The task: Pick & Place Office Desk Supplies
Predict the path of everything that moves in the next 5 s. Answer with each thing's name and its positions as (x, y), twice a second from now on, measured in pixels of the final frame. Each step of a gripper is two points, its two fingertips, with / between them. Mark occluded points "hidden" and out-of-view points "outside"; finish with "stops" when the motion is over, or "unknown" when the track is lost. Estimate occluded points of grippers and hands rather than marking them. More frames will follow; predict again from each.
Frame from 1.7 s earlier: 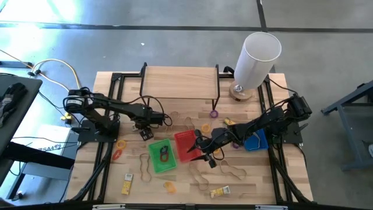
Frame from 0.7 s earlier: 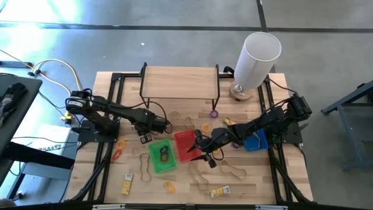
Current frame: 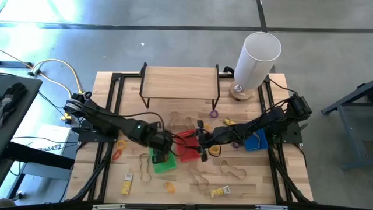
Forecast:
robot's left gripper: (166, 142)/(166, 146) (173, 144)/(174, 148) (176, 144)/(177, 148) (182, 141)/(182, 145) (183, 142)/(183, 146) (183, 142)/(184, 146) (183, 142)/(184, 146) (183, 142)/(184, 146) (183, 141)/(184, 146) (184, 137)/(184, 147) (182, 137)/(183, 147)
robot's right gripper: (185, 147)/(184, 140) (185, 149)/(184, 141) (184, 148)/(183, 134) (184, 149)/(182, 135) (184, 147)/(183, 135) (185, 147)/(183, 136) (185, 146)/(184, 138) (185, 145)/(184, 140) (185, 146)/(184, 140) (186, 146)/(185, 141) (187, 138)/(188, 133)

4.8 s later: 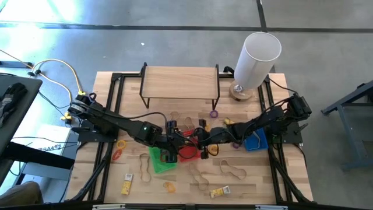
robot's left gripper: (183, 137)/(183, 147) (182, 137)/(182, 146) (181, 137)/(182, 147) (181, 139)/(181, 148) (181, 139)/(181, 148) (180, 140)/(180, 149) (180, 140)/(180, 149) (179, 139)/(180, 149) (175, 141)/(176, 150) (176, 148)/(176, 157) (178, 149)/(177, 159)
robot's right gripper: (187, 143)/(187, 137) (187, 140)/(188, 135) (189, 137)/(191, 132) (188, 137)/(191, 131) (186, 138)/(189, 129) (197, 128)/(201, 122) (192, 132)/(194, 127) (192, 137)/(193, 131) (208, 135)/(210, 129) (215, 147)/(217, 141) (215, 147)/(216, 141)

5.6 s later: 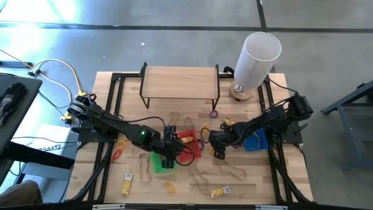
robot's left gripper: (182, 143)/(181, 153) (187, 140)/(186, 150) (190, 140)/(189, 150) (196, 141)/(195, 151) (203, 137)/(202, 147) (204, 138)/(203, 148) (204, 139)/(204, 146) (204, 141)/(204, 142) (203, 141)/(203, 142) (188, 146)/(188, 147) (163, 158)/(163, 158)
robot's right gripper: (215, 148)/(216, 142) (215, 147)/(215, 143) (215, 145)/(215, 145) (210, 143)/(210, 142) (205, 143)/(205, 143) (204, 140)/(204, 140) (204, 142)/(204, 141) (202, 147)/(202, 146) (203, 152)/(205, 144) stops

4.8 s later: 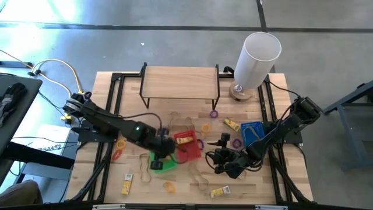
robot's left gripper: (169, 153)/(169, 154) (164, 157)/(164, 157) (164, 155)/(163, 156) (165, 154)/(165, 155) (165, 152)/(165, 155) (166, 147)/(166, 153) (170, 138)/(170, 144) (177, 140)/(177, 146) (180, 141)/(179, 147) stops
robot's right gripper: (206, 152)/(208, 144) (206, 153)/(208, 145) (205, 153)/(207, 144) (205, 153)/(206, 145) (205, 153)/(207, 145) (208, 159)/(208, 150) (227, 164)/(228, 157) (225, 163)/(226, 156) (224, 163)/(224, 157) stops

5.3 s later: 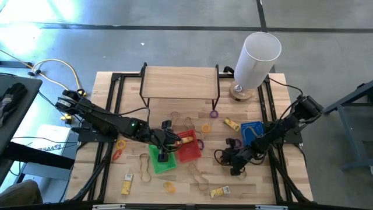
large tan rubber band: (233, 170) (234, 169) hidden hidden hidden (248, 145) (248, 138) (248, 136) (248, 134) (248, 133) (250, 132)
robot's right gripper: (221, 160)/(221, 157) (221, 159)/(221, 159) (221, 156)/(221, 156) (229, 144)/(229, 144) (243, 131)/(243, 131) (246, 126)/(246, 126) (251, 124)/(251, 124) (253, 123)/(253, 123) (255, 123)/(255, 123) (258, 124)/(258, 124) (260, 121)/(260, 121)

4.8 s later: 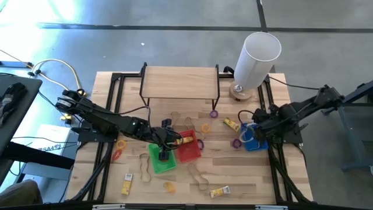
large tan rubber band: (248, 133) (254, 131) (253, 134) (252, 138) (255, 141) (258, 142) (256, 142) (254, 143) stops
robot's right gripper: (259, 123)/(259, 123) (261, 118)/(261, 118) (261, 123)/(261, 123) (266, 132)/(266, 132) (264, 134)/(264, 134) (263, 135)/(263, 135) (253, 133)/(253, 133) (250, 132)/(250, 132) (250, 134)/(251, 134) (251, 135)/(252, 134) (255, 137)/(258, 132)

